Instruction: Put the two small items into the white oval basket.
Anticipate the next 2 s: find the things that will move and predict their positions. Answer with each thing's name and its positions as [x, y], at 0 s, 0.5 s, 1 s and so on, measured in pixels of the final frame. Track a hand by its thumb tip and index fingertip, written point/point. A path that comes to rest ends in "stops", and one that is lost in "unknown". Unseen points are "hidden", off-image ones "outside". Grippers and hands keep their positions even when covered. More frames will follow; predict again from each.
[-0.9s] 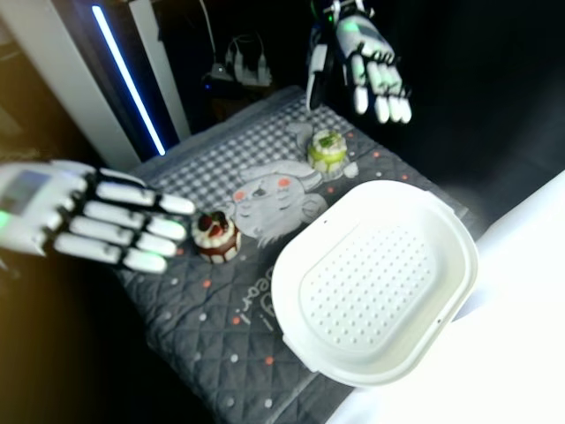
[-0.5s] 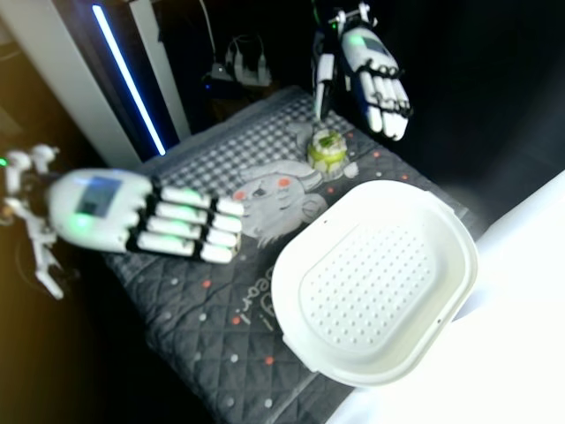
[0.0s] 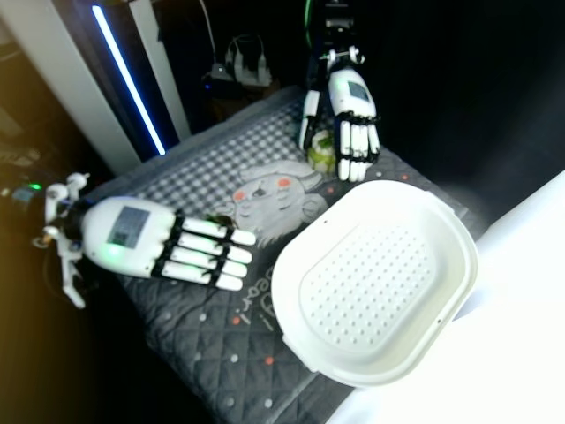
green toy cake: [327, 151] [337, 133] [374, 140] [403, 193] [400, 215]
chocolate toy cake with berries: [216, 237] [221, 236] hidden hidden [314, 286]
left robot hand: [210, 221]/[255, 238] [211, 221]/[248, 228] [246, 225]/[280, 229] [313, 242]/[351, 257] [312, 223]/[366, 238]
right robot hand: [303, 149]/[343, 179] [312, 139]/[341, 156] [348, 150]/[374, 162] [377, 196]/[436, 206] [358, 174]/[460, 203]

